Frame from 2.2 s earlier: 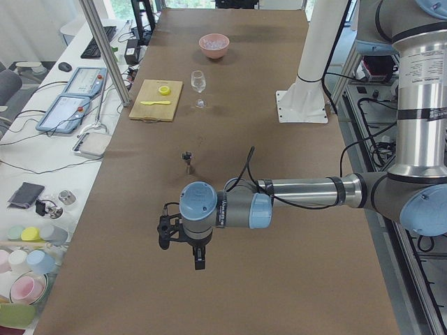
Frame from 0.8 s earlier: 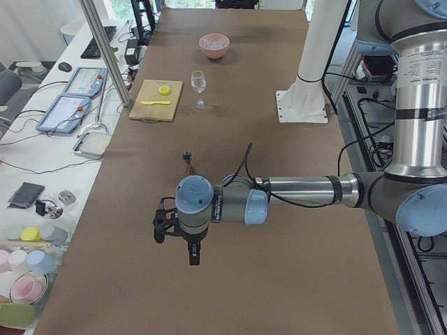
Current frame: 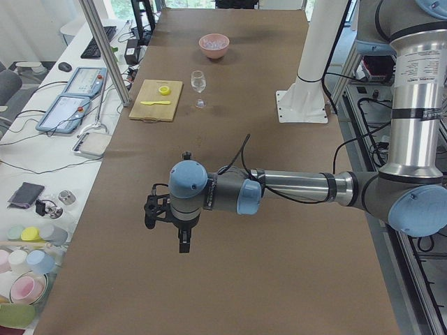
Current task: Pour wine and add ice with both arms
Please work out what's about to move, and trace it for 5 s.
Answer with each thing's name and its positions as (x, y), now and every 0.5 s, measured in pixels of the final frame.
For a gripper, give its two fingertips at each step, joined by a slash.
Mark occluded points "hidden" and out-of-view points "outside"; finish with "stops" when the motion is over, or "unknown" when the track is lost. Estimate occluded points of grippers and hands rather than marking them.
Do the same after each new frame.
robot's left gripper: (184, 247)/(185, 220) (182, 246)/(185, 219) (181, 226)/(183, 200) (192, 170)/(189, 149) (204, 147)/(198, 130) (207, 150)/(202, 136) (203, 160)/(197, 147) (197, 166)/(191, 154) (193, 168)/(187, 156) (191, 170)/(185, 157) (190, 171)/(184, 160)

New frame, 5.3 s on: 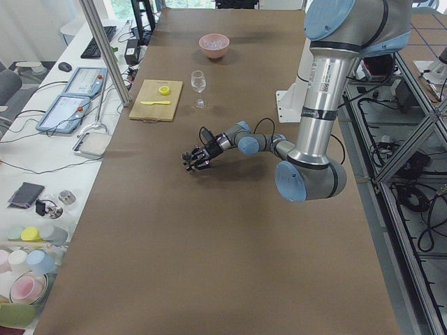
steel jigger: (188, 163) (186, 149) (186, 132) (191, 109) (195, 85) (201, 75) (208, 73) (214, 70) (214, 70) (212, 69) (208, 70)
robot's left gripper: (187, 171)/(184, 164) (184, 163)/(183, 160) (181, 136)/(180, 132) (180, 103)/(180, 100) (189, 86)/(190, 83) (199, 80)/(201, 77) (206, 75)/(208, 73) (211, 75)/(213, 73) (214, 73)/(216, 72) (209, 76)/(211, 74) (206, 77)/(209, 75)

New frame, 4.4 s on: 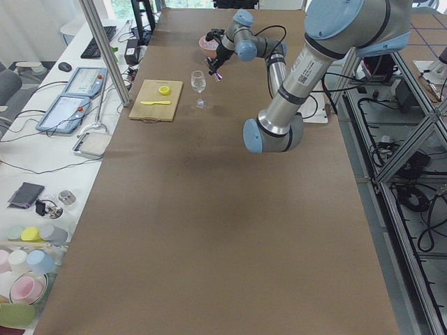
steel jigger: (214, 69) (209, 70) (209, 70) (210, 69) (206, 68) (203, 66) (202, 65) (200, 64) (195, 69) (183, 86) (171, 103)
robot's left gripper: (211, 75)/(213, 73) (206, 77)/(208, 75) (208, 77)/(210, 76) (208, 75)/(211, 75) (204, 73)/(207, 73) (202, 72)/(205, 72) (200, 70)/(204, 71) (200, 68)/(204, 69) (194, 72)/(198, 72) (175, 85)/(178, 84) (168, 108)/(170, 106)

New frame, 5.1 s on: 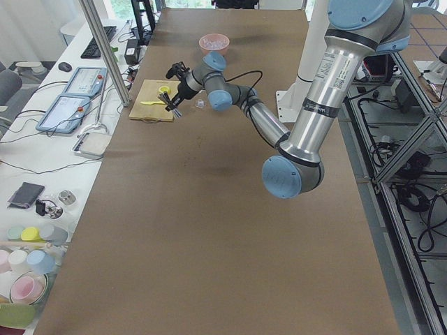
steel jigger: (170, 105) (176, 131) (182, 156) (191, 157) (199, 159) stops
robot's left gripper: (167, 110)/(169, 108) (166, 143)/(167, 139) (179, 162)/(179, 158) (192, 166)/(192, 162) (195, 163)/(195, 159) (195, 163)/(195, 160) (196, 167)/(196, 158) (198, 169)/(198, 154) (208, 169)/(209, 154) (222, 164)/(224, 149) (228, 150)/(231, 134)

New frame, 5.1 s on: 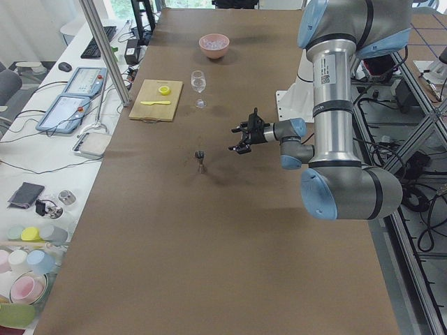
clear ice cube: (212, 45) (212, 45) (212, 45) (212, 45) (212, 45) (212, 45) (212, 45) (212, 44) (212, 43) (205, 42) (197, 39)
robot's left gripper: (229, 148)/(232, 132) (229, 123)/(232, 106) (211, 111)/(214, 95) (188, 107)/(190, 93) (171, 119)/(176, 107) (163, 120)/(169, 106) (161, 119)/(166, 106) (160, 119)/(166, 105) (160, 118)/(166, 104) (156, 123)/(162, 109) (146, 147)/(157, 135)
robot's right gripper: (214, 7)/(215, 4) (213, 8)/(214, 6) (206, 20)/(207, 15) (207, 34)/(206, 28) (210, 46)/(208, 38) (211, 48)/(209, 41) (214, 50)/(212, 43) (215, 50)/(214, 45) (213, 47)/(213, 45) (205, 40)/(204, 38) (197, 41)/(197, 39)

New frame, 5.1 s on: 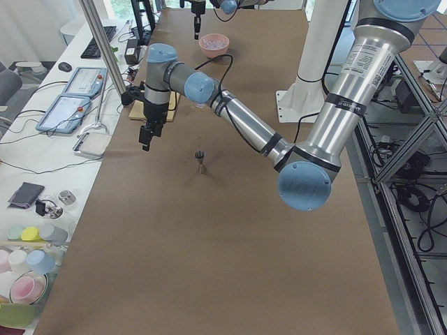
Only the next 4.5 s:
clear ice cube: (196, 39) (194, 54) (192, 68) (193, 68) (194, 68) (197, 82) (198, 89) stops
robot's left gripper: (146, 151)/(158, 138) (154, 177)/(166, 162) (161, 194)/(172, 175) (162, 195)/(173, 176) (162, 195)/(173, 176) (162, 195)/(173, 176) (161, 195)/(173, 176) (155, 208)/(169, 188) (147, 223)/(159, 201) (150, 237)/(161, 214)
robot's right gripper: (197, 41)/(197, 40) (195, 54)/(195, 53) (192, 70)/(192, 69) (193, 73)/(194, 73) (194, 70)/(194, 69) (193, 69)/(194, 68) (194, 65)/(196, 64) (195, 46)/(196, 42) (197, 27)/(197, 21) (205, 17)/(204, 10)

